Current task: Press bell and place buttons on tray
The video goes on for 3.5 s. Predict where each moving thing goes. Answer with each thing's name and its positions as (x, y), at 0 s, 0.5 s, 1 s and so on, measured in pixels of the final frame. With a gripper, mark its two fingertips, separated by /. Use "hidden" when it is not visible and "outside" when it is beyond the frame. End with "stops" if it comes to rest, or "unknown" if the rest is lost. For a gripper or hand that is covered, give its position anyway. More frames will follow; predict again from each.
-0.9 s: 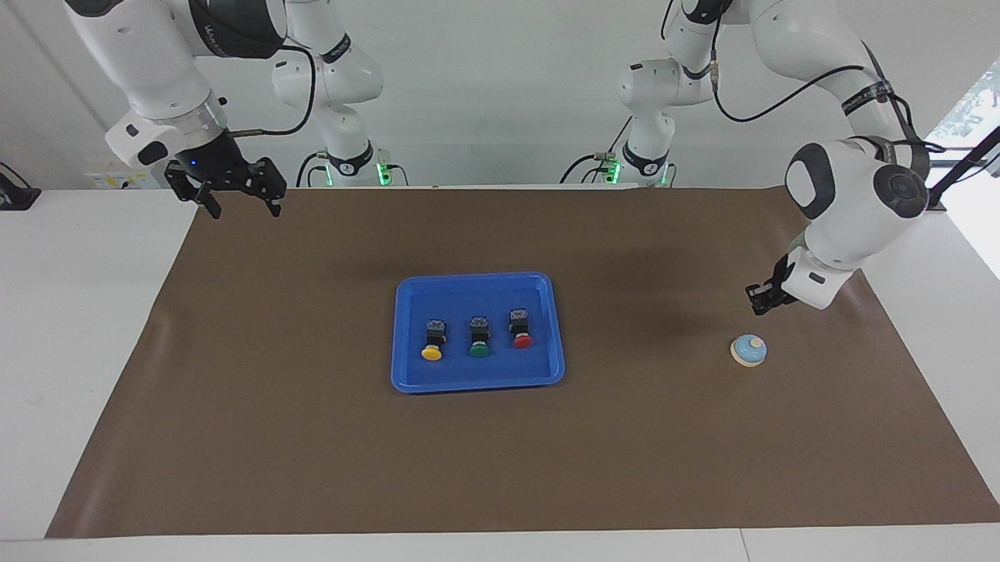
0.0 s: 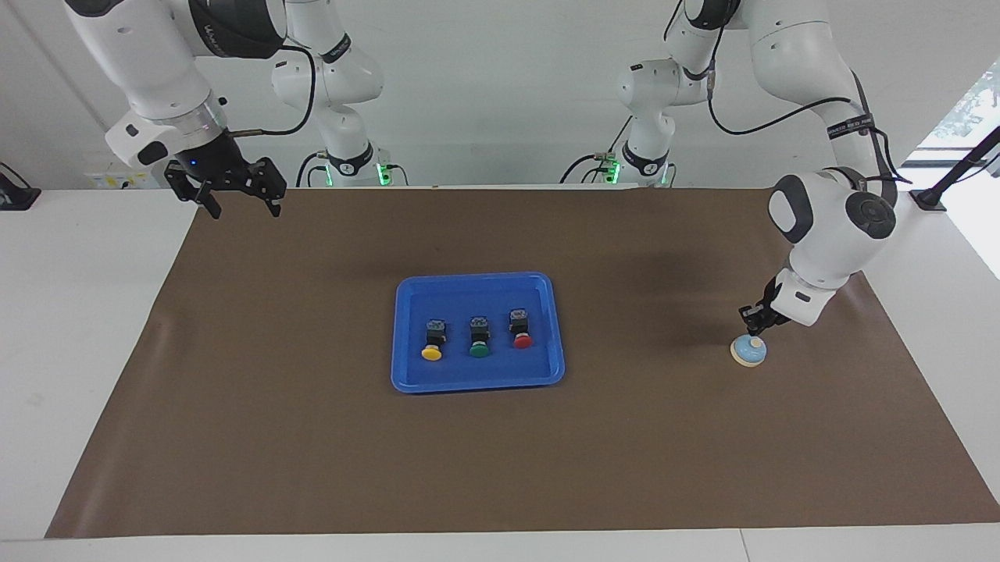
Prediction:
robot's left gripper: (756, 331)/(756, 331) (756, 338)/(757, 338) (761, 340)/(761, 340) (759, 326)/(759, 326) (738, 265)/(769, 262) (732, 233)/(779, 230) (736, 227)/(785, 224) (731, 220)/(782, 219)

